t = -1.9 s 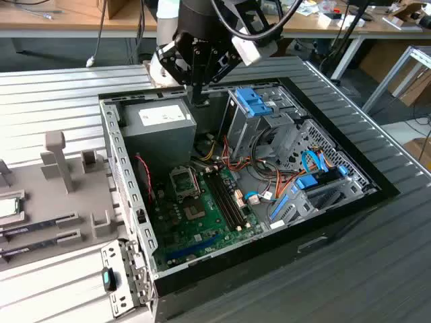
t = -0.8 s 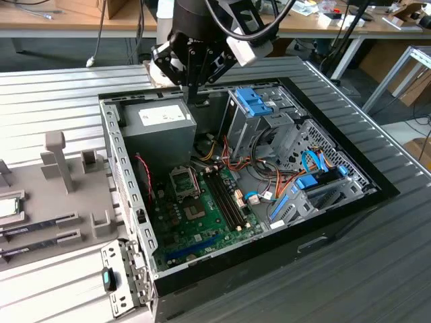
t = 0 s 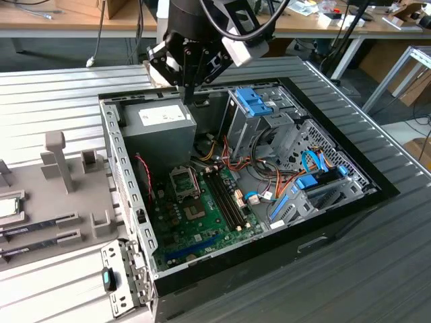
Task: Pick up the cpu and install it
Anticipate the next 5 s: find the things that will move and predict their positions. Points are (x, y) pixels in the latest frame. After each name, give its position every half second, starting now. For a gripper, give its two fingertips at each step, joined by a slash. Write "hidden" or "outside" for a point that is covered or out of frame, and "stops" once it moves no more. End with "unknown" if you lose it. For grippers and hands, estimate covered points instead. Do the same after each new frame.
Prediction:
gripper: (187, 102)/(186, 102) (184, 103)/(184, 103) (182, 103)/(182, 103) (180, 103)/(180, 103) (178, 103)/(177, 103) (175, 104)/(175, 104) (173, 104)/(173, 104) (170, 104)/(170, 104) (167, 105)/(166, 105) (163, 105)/(163, 105) (159, 106)/(159, 106)

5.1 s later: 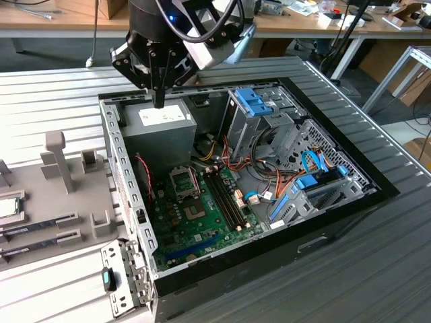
gripper: (159, 106)/(159, 106) (155, 106)/(155, 106) (153, 106)/(152, 106) (149, 107)/(148, 107) (145, 107)/(145, 107) (141, 108)/(140, 108) (137, 108)/(137, 108) (133, 109)/(132, 109) (128, 109)/(128, 110) (124, 110)/(123, 110) (121, 110)/(120, 110)

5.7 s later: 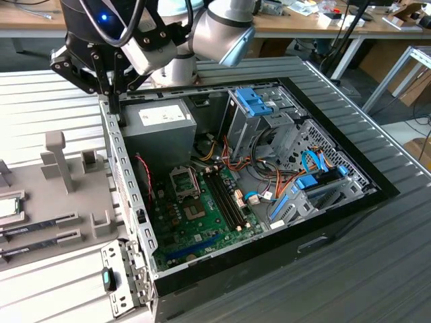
gripper: (115, 111)/(114, 111) (111, 112)/(110, 112) (106, 112)/(105, 112) (102, 113)/(101, 113) (97, 113)/(97, 113) (92, 114)/(91, 114) (88, 115)/(87, 115) (82, 115)/(81, 115) (77, 116)/(77, 116) (74, 116)/(74, 116) (69, 117)/(68, 117)

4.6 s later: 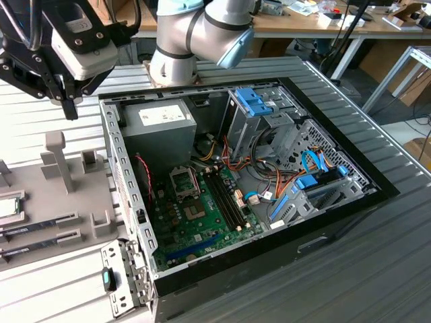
gripper: (73, 116)/(73, 116) (67, 117)/(66, 117) (62, 118)/(61, 118) (58, 118)/(58, 118) (54, 119)/(53, 119) (49, 120)/(49, 120) (45, 120)/(45, 120) (40, 121)/(40, 121) (37, 121)/(36, 121) (32, 122)/(31, 122) (28, 122)/(27, 122)

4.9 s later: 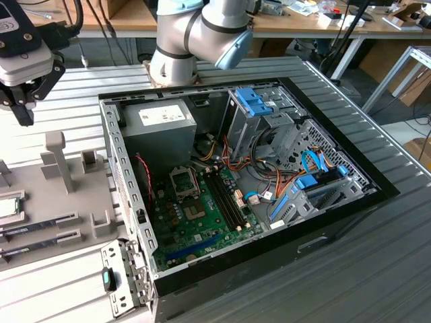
gripper: (29, 122)/(28, 122) (25, 123)/(24, 123) (22, 123)/(21, 123) (18, 124)/(17, 124) (13, 125)/(12, 125) (8, 125)/(7, 125) (4, 126)/(4, 126) (1, 127)/(1, 127) outside outside outside

